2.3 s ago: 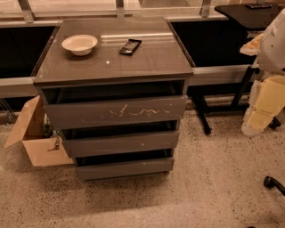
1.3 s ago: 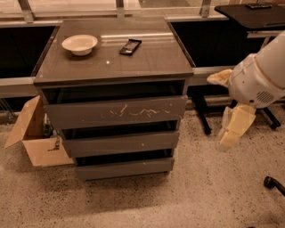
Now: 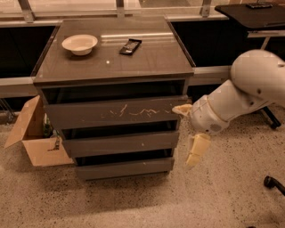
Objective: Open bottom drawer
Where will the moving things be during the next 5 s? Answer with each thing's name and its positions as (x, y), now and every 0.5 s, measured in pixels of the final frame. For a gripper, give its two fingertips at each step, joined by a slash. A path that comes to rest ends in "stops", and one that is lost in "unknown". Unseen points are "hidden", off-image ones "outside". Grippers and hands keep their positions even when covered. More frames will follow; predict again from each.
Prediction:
white robot gripper with yellow fingers: (173, 110)/(187, 167) (159, 123)/(172, 175) (153, 130)/(165, 179) (150, 138)/(162, 183) (147, 147)/(159, 187) (144, 149)/(156, 189) (140, 155)/(152, 192) (140, 158)/(151, 194) (140, 160)/(149, 195) (141, 161)/(149, 196) (147, 157)/(153, 191)

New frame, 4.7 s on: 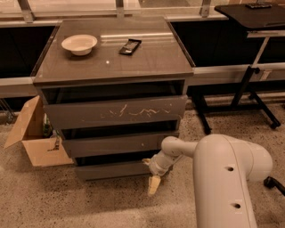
gray bottom drawer: (124, 166) (124, 166) (124, 166) (124, 166) (124, 167) (124, 169) (124, 171) stops
white robot gripper with yellow fingers: (142, 160)/(150, 195) (147, 157)/(153, 191) (146, 156)/(151, 190) (144, 155)/(148, 188) (142, 158)/(146, 185) (140, 164)/(143, 180) (138, 169)/(140, 176) (137, 170)/(139, 177) (136, 171)/(138, 178) (136, 168)/(139, 183) (137, 159)/(143, 193)

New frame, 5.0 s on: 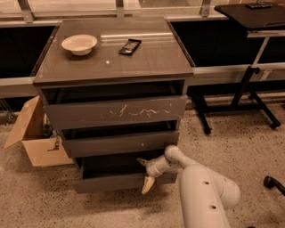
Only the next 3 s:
gray bottom drawer: (125, 173) (125, 173) (125, 174) (125, 177) (125, 183) stops
white robot gripper with yellow fingers: (137, 159)/(143, 193) (133, 166)/(141, 200) (132, 173)/(137, 199) (130, 181)/(132, 196) (127, 193)/(129, 196) (127, 188)/(131, 199) (126, 176)/(139, 207)

